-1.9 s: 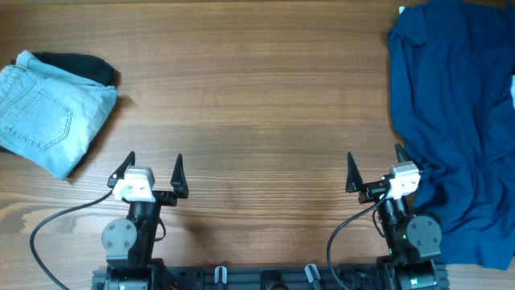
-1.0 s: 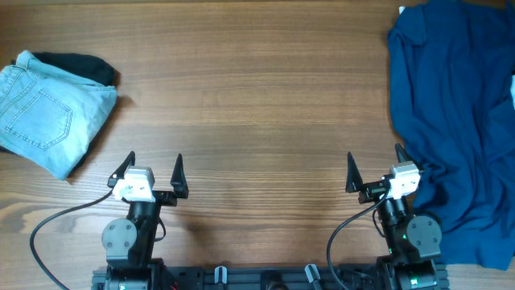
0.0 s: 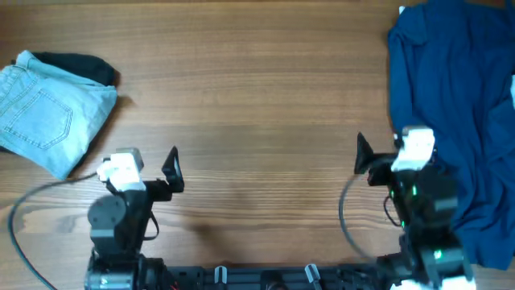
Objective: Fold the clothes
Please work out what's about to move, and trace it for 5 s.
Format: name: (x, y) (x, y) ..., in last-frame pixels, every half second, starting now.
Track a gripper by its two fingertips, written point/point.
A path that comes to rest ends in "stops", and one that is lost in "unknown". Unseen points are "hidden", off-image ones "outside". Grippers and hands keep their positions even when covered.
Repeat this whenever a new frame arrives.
blue shirt: (459, 130) (459, 129) (452, 127) (441, 123) (430, 119) (401, 120) (378, 121) (379, 121) (382, 116) (384, 115) (333, 92)
white garment: (459, 129) (459, 129) (459, 130) (459, 131) (459, 133) (450, 141) (443, 147) (443, 147) (441, 148) (441, 148) (431, 150)
robot's left gripper: (131, 152)/(173, 151) (139, 140)/(179, 136) (139, 140)/(179, 136) (139, 140)/(179, 136) (139, 140)/(179, 136) (140, 140)/(179, 135) (211, 144)/(238, 136) (286, 155)/(291, 153) (189, 70)/(189, 70) (258, 146)/(273, 137) (273, 106)/(273, 106)
robot's right gripper: (360, 135)/(405, 133) (397, 134)/(432, 145) (407, 168)/(432, 181) (413, 173)/(413, 173) (319, 102)/(319, 102) (231, 107)/(257, 86) (393, 97)/(434, 114) (393, 99)/(434, 116) (403, 127)/(442, 150) (404, 132)/(441, 156) (401, 132)/(439, 155)

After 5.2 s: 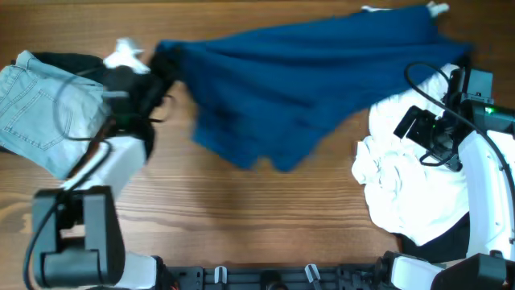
blue shirt: (299, 77) (281, 72) (270, 75) (250, 82) (248, 86) stops
white garment: (425, 151) (425, 151) (424, 147) (426, 136) (439, 133) (442, 136) (453, 142) (457, 144) stops
robot's left gripper: (179, 53)/(181, 49) (230, 146)/(252, 126) (257, 154)/(257, 154) (160, 153)/(160, 153) (159, 154)/(159, 154) stops
robot's right gripper: (401, 132)/(439, 155) (389, 139)/(396, 142) (379, 141)/(386, 144) (403, 146)/(410, 151) (409, 86)/(416, 89) (399, 80)/(400, 81) (471, 91)/(480, 100) (387, 149)/(401, 158) (397, 132)/(414, 145) (380, 122)/(389, 130) (387, 131)/(387, 131)

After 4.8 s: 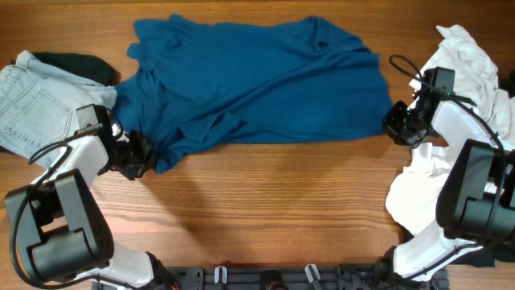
blue shirt: (248, 86) (248, 86) (248, 86) (243, 86) (243, 87) (244, 87) (247, 89) (251, 93) stops
robot's left gripper: (159, 157)/(160, 155) (159, 157)/(160, 155) (159, 158)/(160, 156) (159, 158)/(160, 156) (159, 158)/(160, 156) (159, 158)/(160, 156) (159, 158)/(160, 156) (163, 162)/(169, 150) (164, 158)/(176, 148) (173, 152)/(184, 146) (176, 148)/(181, 146)
robot's right gripper: (385, 130)/(387, 132) (392, 77)/(398, 81) (381, 125)/(393, 135) (384, 85)/(384, 85) (371, 93)/(384, 98) (366, 111)/(376, 116) (397, 131)/(397, 132) (399, 148)/(400, 148) stops

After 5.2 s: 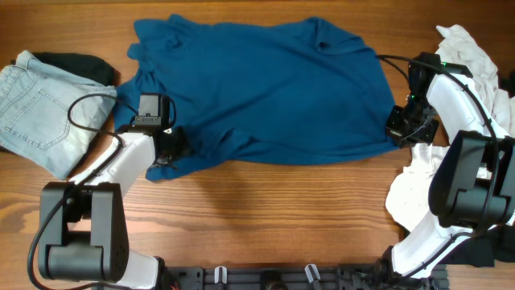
blue shirt: (253, 96) (251, 100) (250, 101) (250, 101) (254, 90) (266, 98) (263, 66) (256, 32) (267, 89) (264, 110) (266, 101)
robot's left gripper: (179, 150)/(179, 150) (177, 155)/(178, 154) (169, 160)/(183, 154) (181, 163)/(182, 163) (180, 162)/(180, 162) (85, 67)/(85, 67) (115, 16)/(115, 16) outside (168, 172)/(168, 172) (122, 169)/(122, 169) (141, 127)/(149, 120)
robot's right gripper: (400, 146)/(400, 146) (400, 146)/(400, 146) (400, 146)/(400, 146) (400, 146)/(400, 146) (397, 145)/(397, 145) (483, 65)/(483, 65) (449, 1)/(449, 1) outside (406, 150)/(406, 150) (425, 153)/(425, 153) (394, 104)/(402, 107)

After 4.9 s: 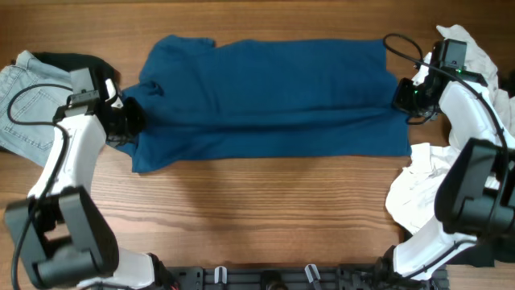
blue shirt: (266, 101) (266, 101) (269, 115) (272, 134) stops
robot's left gripper: (143, 123)/(144, 122) (132, 137)/(145, 127) (154, 163)/(154, 163) (143, 207)/(152, 201) (151, 154)/(171, 140) (162, 134)/(163, 134) (183, 131)/(183, 131) (169, 123)/(186, 116) (166, 59)/(193, 52) (171, 59)/(199, 53) (178, 70)/(203, 65)
robot's right gripper: (399, 105)/(401, 105) (405, 108)/(425, 116) (398, 150)/(399, 151) (408, 182)/(412, 184) (392, 133)/(402, 138) (389, 136)/(399, 141) (387, 142)/(397, 147) (385, 142)/(398, 148) (401, 45)/(430, 53) (385, 68)/(396, 73) (391, 76)/(392, 76)

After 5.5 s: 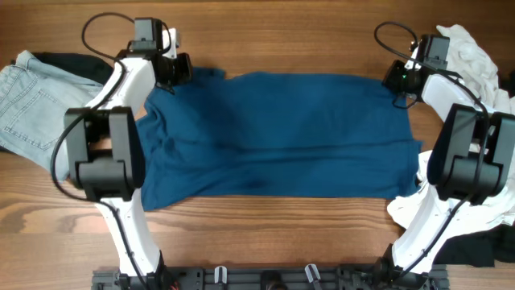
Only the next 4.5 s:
blue shirt: (270, 135) (264, 154) (263, 164) (265, 167) (268, 167) (267, 166) (260, 132) (267, 125) stops
robot's left gripper: (190, 72)/(190, 72) (166, 109)/(167, 109) (165, 136)/(165, 136) (154, 188)/(165, 183) (190, 141)/(200, 136) (197, 165)/(215, 157) (192, 119)/(215, 109) (175, 125)/(202, 108) stops
robot's right gripper: (393, 81)/(393, 81) (412, 119)/(414, 120) (416, 146)/(418, 147) (412, 154)/(428, 159) (385, 139)/(401, 144) (379, 158)/(394, 163) (372, 113)/(388, 120) (404, 138)/(411, 141) (444, 159)/(453, 169) (391, 123)/(411, 135)

